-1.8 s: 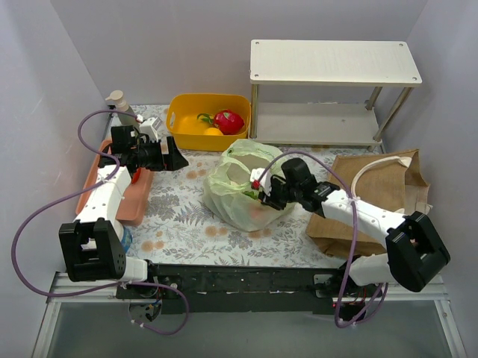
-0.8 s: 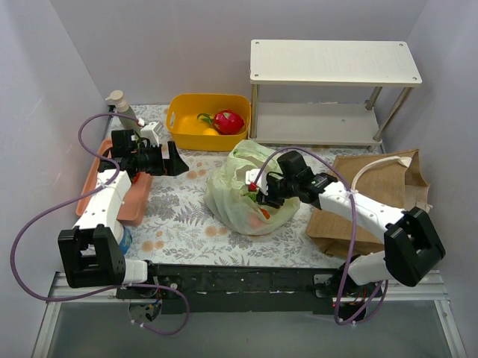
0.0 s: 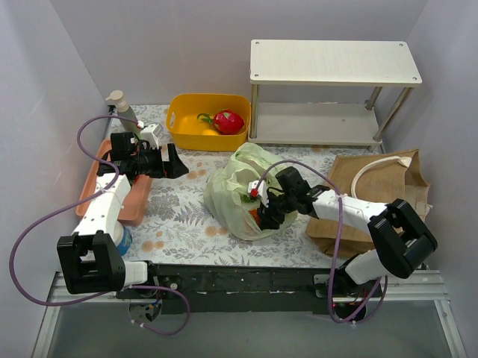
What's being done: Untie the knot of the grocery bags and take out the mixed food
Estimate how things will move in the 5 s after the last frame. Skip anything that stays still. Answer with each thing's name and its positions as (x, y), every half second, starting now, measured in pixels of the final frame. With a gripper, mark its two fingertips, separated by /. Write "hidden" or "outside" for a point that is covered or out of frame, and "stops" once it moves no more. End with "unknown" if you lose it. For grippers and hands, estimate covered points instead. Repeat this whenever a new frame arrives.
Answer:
small orange pumpkin: (258, 216) (262, 196) (266, 172) (266, 155) (259, 151) (209, 145) (127, 137) (121, 148) (130, 151) (123, 159) (117, 160)
robot's left gripper: (169, 169)/(188, 170) (177, 160)/(194, 165) (226, 144)/(235, 164) (255, 146)/(261, 166) (258, 149)/(263, 161) (191, 132)/(201, 135) (118, 147)/(124, 136) (118, 154)/(123, 142) (122, 153)/(127, 140) (119, 172)/(127, 151) (105, 176)/(118, 154)
robot's right gripper: (259, 225)/(260, 215) (268, 204)/(271, 193) (280, 181)/(285, 169) (268, 164)/(273, 152) (263, 161)/(268, 149) (264, 178)/(275, 154) (264, 179)/(274, 156) (265, 180)/(274, 158) stops

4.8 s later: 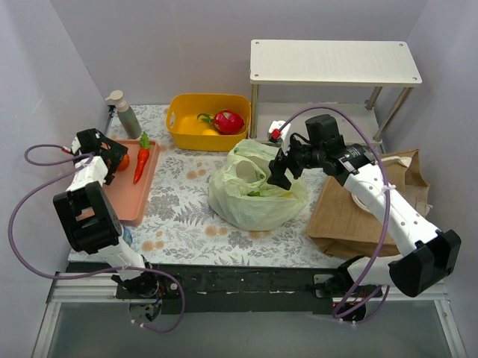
light green plastic bag: (258, 188) (258, 188) (257, 193) (255, 203) (256, 201) (253, 198) stops
white radish with green leaves: (250, 187) (250, 187) (250, 191) (251, 199) (249, 200) hidden hidden hidden (254, 185) (249, 160) (246, 146)
robot's left gripper: (112, 176)/(123, 154) (127, 161)/(145, 145) (233, 147)/(249, 161) (223, 189)/(223, 189) (221, 189)/(222, 189) (218, 179)/(219, 180) (219, 180)/(220, 181) (218, 177)/(219, 178) (215, 168)/(224, 179) (223, 130)/(234, 153) (234, 145)/(243, 165)
robot's right gripper: (267, 180)/(277, 159) (273, 184)/(282, 165) (269, 196)/(271, 188) (277, 244)/(278, 232) (256, 213)/(256, 199) (250, 212)/(249, 194) (246, 200)/(246, 188) (255, 196)/(255, 196) (279, 179)/(279, 179) (270, 151)/(270, 151) (256, 131)/(256, 131)

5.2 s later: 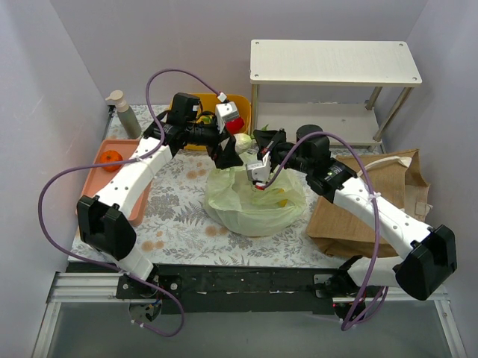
light green plastic bag: (255, 195) (255, 195) (255, 195) (255, 195) (255, 195) (255, 195) (253, 197) (248, 205) (245, 208) (246, 197) (240, 200)
white radish with green leaves: (245, 142) (244, 144) (143, 123) (129, 154) (129, 155) (130, 157) (130, 157) (130, 157) (130, 157) hidden (130, 157)
bunch of dark grapes: hidden hidden hidden hidden hidden hidden hidden (240, 222) (246, 225) (244, 210) (234, 211)
yellow pear: (282, 201) (282, 201) (282, 201) (282, 201) (282, 201) (282, 201) hidden hidden hidden (272, 202) hidden
robot's left gripper: (235, 143)/(244, 163) (236, 150)/(241, 159) (135, 136)/(150, 139) (123, 159)/(136, 160) (117, 160)/(138, 161) (114, 137)/(140, 136) (229, 155)/(243, 168) (213, 210)/(213, 211) (212, 212)/(213, 213) (228, 176)/(228, 176) (211, 207)/(212, 208)
robot's right gripper: (254, 132)/(254, 132) (258, 143)/(256, 122) (272, 158)/(281, 130) (270, 168)/(279, 141) (270, 168)/(279, 142) (267, 171)/(275, 145) (254, 207)/(254, 194) (269, 239)/(268, 223) (249, 219)/(250, 206) (231, 223)/(233, 202) (235, 219)/(240, 197)

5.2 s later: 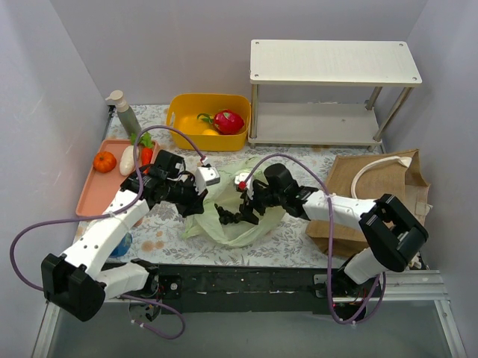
light green plastic bag: (236, 204) (235, 203) (234, 200) (229, 195) (229, 192) (229, 192) (229, 192) (229, 192) (229, 194) stops
bunch of dark grapes: (229, 216) (229, 216) (229, 215) (246, 175) (216, 123) (194, 112) (201, 120) (206, 122) stops
robot's left gripper: (204, 211)/(204, 212) (204, 207)/(205, 208) (203, 206)/(203, 206) (188, 186)/(206, 201) (168, 182)/(191, 191) (167, 185)/(190, 193) (167, 182)/(191, 191) (173, 179)/(195, 188) (193, 178)/(202, 182) (205, 173)/(206, 173) (212, 177)/(212, 178)
robot's right gripper: (237, 217)/(240, 198) (223, 223)/(224, 205) (232, 211)/(232, 210) (259, 176)/(259, 175) (219, 96)/(219, 96) (197, 104)/(197, 104) (212, 120)/(217, 109) (211, 100)/(215, 88) (233, 175)/(232, 172) (229, 136)/(230, 134) (244, 207)/(244, 206)

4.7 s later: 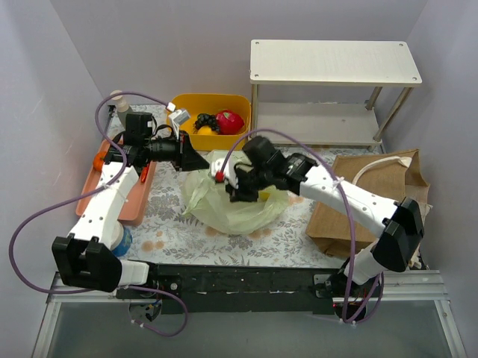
light green plastic bag: (234, 193) (233, 193) (248, 176) (252, 184) (250, 185) (238, 189) (226, 194) (221, 195) (220, 195) (214, 190) (215, 189)
yellow pear: (263, 195) hidden (272, 170) hidden hidden hidden (237, 189) (236, 186) (235, 180) hidden hidden
robot's left gripper: (210, 165)/(210, 165) (213, 194)/(213, 195) (214, 187)/(214, 188) (211, 176)/(222, 182) (225, 183)/(227, 183) (235, 165)/(235, 166) (225, 199)/(226, 200) (218, 195)/(219, 196) (221, 197)/(221, 198) (217, 199)/(217, 199) (212, 184)/(212, 184)
robot's right gripper: (230, 198)/(230, 196) (251, 201)/(251, 200) (276, 162)/(277, 161) (250, 183)/(251, 181) (249, 183)/(252, 178) (279, 194)/(282, 189) (255, 191)/(257, 186) (236, 192)/(245, 178) (229, 188)/(243, 173) (213, 169)/(222, 161) (238, 195)/(245, 181)

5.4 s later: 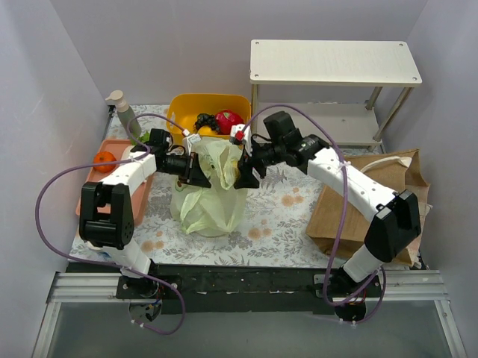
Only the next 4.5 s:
light green plastic bag: (209, 188) (198, 181) (187, 188) (178, 197) (178, 198) (178, 192) (180, 187) stops
yellow pear: (239, 171) (237, 161) (216, 131) (196, 117) (185, 123) (186, 118) stops
brown tote bag with white handles: (370, 207) (370, 207) (370, 207) (370, 207) (370, 207) (370, 207) (370, 207) (370, 207) (365, 208) (329, 214)
robot's left gripper: (211, 185)/(211, 185) (193, 158)/(193, 158) (178, 183)/(179, 183) (174, 195)/(174, 196) (175, 197)/(175, 198) (174, 187)/(175, 188) (165, 167)/(188, 174) (169, 143)/(191, 149) (188, 142)/(208, 151) (193, 142)/(211, 152)
robot's right gripper: (234, 185)/(237, 167) (266, 196)/(269, 179) (231, 145)/(236, 125) (199, 128)/(210, 115) (192, 122)/(208, 107) (210, 110)/(230, 89) (340, 137)/(370, 125) (399, 174)/(436, 171) (387, 194)/(395, 194) (305, 193)/(305, 193)

